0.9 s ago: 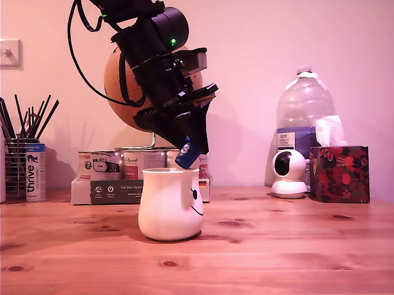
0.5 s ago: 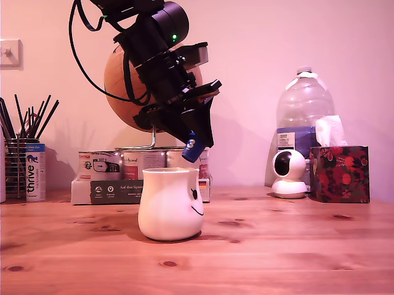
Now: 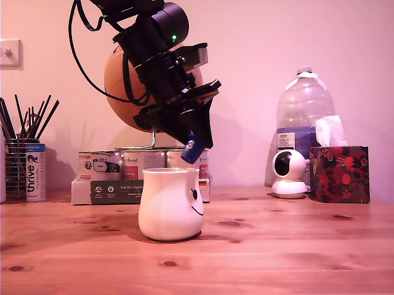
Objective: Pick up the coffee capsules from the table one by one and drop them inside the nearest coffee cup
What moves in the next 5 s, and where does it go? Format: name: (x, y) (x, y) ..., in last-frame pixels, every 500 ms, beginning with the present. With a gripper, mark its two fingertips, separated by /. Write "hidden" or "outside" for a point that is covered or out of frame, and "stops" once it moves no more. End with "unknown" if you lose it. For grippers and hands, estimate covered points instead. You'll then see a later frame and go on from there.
blue coffee capsule: (193, 149) (187, 134) (177, 129) (173, 127) (162, 150) (170, 147) (169, 150) (166, 152) hidden hidden hidden
gripper: (198, 149)/(212, 147) (191, 135)/(206, 132) (182, 131)/(197, 128) (177, 130)/(192, 126) (168, 152)/(183, 149) (175, 150)/(190, 147) (175, 150)/(190, 148) (170, 153)/(184, 151) (167, 153)/(181, 151) (165, 151)/(191, 147) (168, 127)/(182, 124)

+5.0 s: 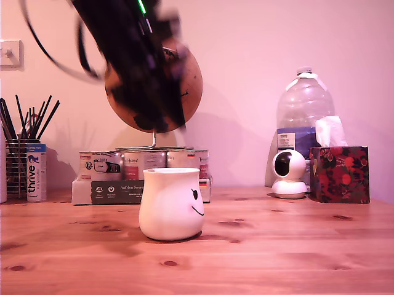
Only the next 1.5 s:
gripper: (168, 127)/(182, 124) (120, 103)/(120, 103) (56, 91)/(57, 91) (8, 77)/(9, 77)

